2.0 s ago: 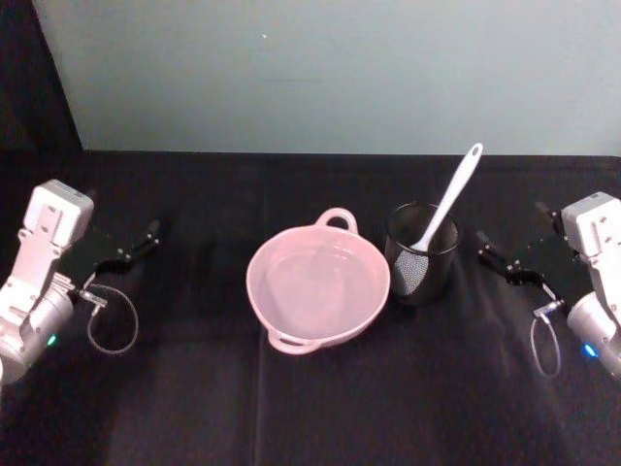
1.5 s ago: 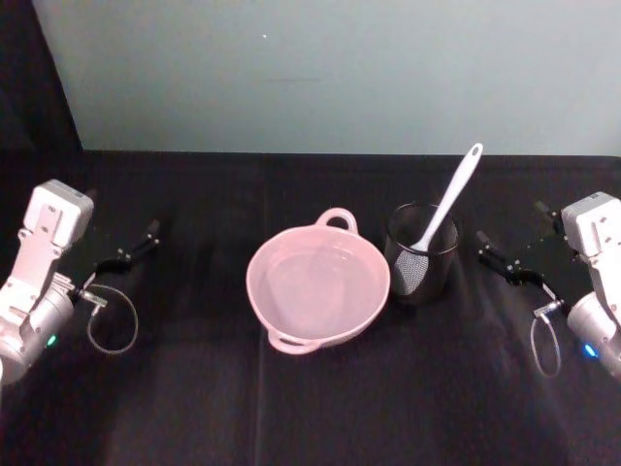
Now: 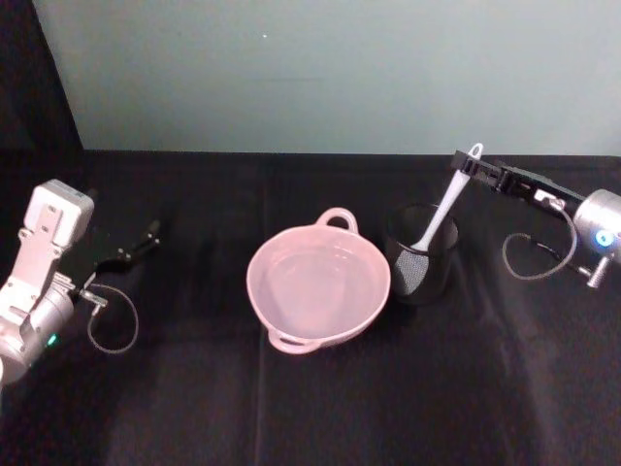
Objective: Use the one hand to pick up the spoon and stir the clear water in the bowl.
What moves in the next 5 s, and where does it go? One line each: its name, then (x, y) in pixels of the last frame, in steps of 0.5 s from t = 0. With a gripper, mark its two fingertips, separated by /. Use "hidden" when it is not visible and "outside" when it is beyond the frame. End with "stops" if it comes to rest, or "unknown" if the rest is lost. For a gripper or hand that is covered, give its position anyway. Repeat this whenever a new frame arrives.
white silicone spoon: (436, 223) (436, 223) (436, 223) (438, 223) (442, 207) (447, 169) (428, 130) (356, 197) (323, 213) (329, 214) (329, 222)
robot's right gripper: (455, 161)/(492, 168) (441, 161)/(479, 167) (445, 161)/(475, 166) (455, 163)/(468, 165) (456, 153)/(463, 153) (456, 102)/(463, 100) (439, 57)/(446, 55) (353, 132)/(359, 129) (313, 159)/(319, 153) (295, 163)/(301, 157) (316, 175)/(322, 168)

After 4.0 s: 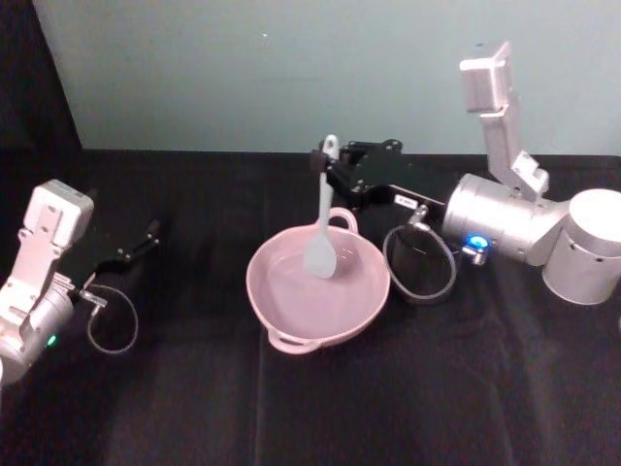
white silicone spoon: (323, 213) (329, 214) (329, 222) (303, 256) (294, 217) (340, 209) (319, 251) (285, 247) (302, 223) (333, 212) (328, 246)
robot's right gripper: (313, 159)/(319, 153) (295, 163)/(301, 157) (316, 175)/(322, 168) (291, 202)/(296, 195) (282, 167)/(288, 161) (320, 160)/(327, 154) (313, 198)/(319, 191) (263, 197)/(269, 190) (280, 160)/(288, 154) (319, 160)/(327, 154) (310, 195)/(316, 188)

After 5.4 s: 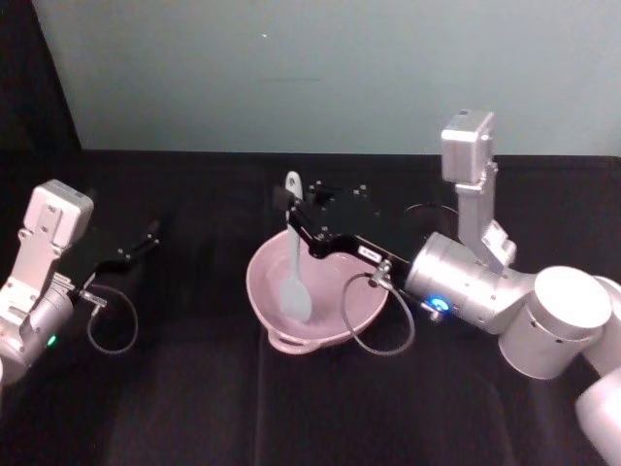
white silicone spoon: (295, 252) (315, 238) (336, 223) (337, 218) (308, 226) (307, 215) (341, 207) (368, 217) (380, 224) (360, 228) (326, 233)
robot's right gripper: (276, 195)/(283, 188) (277, 158)/(285, 152) (317, 139)/(324, 134) (323, 170)/(330, 164) (285, 179)/(292, 174) (283, 156)/(290, 151) (324, 147)/(331, 142) (353, 160)/(360, 154) (376, 175)/(383, 168) (352, 186)/(357, 177) (322, 190)/(328, 182)

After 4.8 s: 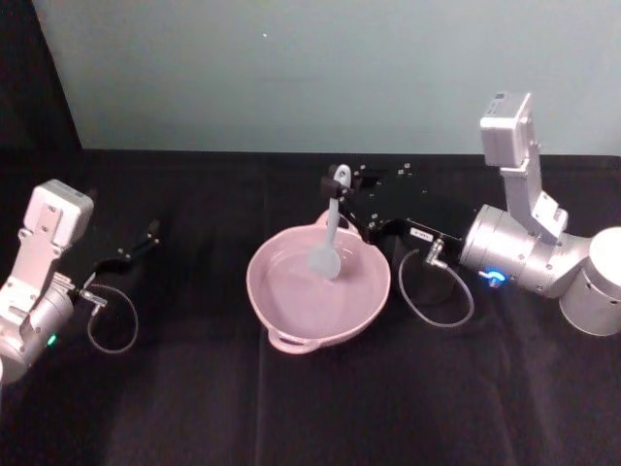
white silicone spoon: (331, 226) (319, 243) (303, 232) (329, 214) (349, 225) (344, 256) (321, 273) (301, 261) (296, 230) (316, 207) (334, 220)
robot's right gripper: (324, 185)/(329, 177) (316, 204)/(322, 196) (284, 190)/(290, 183) (309, 160)/(315, 153) (332, 181)/(338, 173) (328, 215)/(333, 207) (299, 238)/(303, 229) (269, 219)/(274, 212) (272, 180)/(278, 174) (297, 154)/(304, 148) (311, 168)/(317, 161)

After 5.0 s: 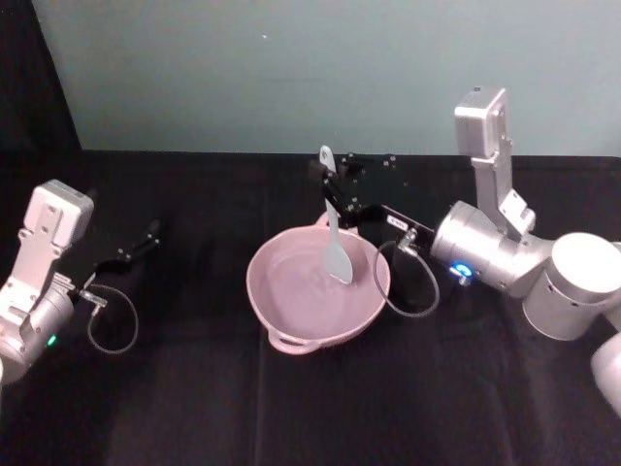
white silicone spoon: (334, 220) (307, 240) (288, 232) (312, 214) (338, 189) (374, 152) (427, 149) (449, 165) (450, 189) (445, 207) (442, 216)
robot's right gripper: (311, 168)/(317, 161) (287, 197)/(293, 190) (265, 182)/(271, 175) (287, 154)/(294, 148) (318, 139)/(325, 133) (371, 78)/(379, 74) (439, 71)/(446, 69) (469, 89)/(475, 88) (463, 120)/(469, 119) (456, 140)/(461, 140) (451, 151)/(456, 150)

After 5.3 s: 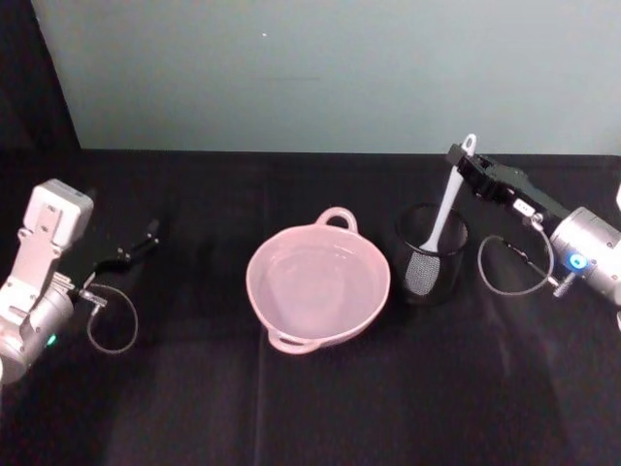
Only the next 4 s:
robot's right gripper: (451, 154)/(456, 153) (444, 152)/(458, 151) (437, 153)/(466, 150) (434, 160)/(467, 155) (432, 186)/(475, 163) (458, 196)/(504, 165) (524, 191)/(580, 168) (541, 190)/(600, 169) (539, 190)/(598, 169)

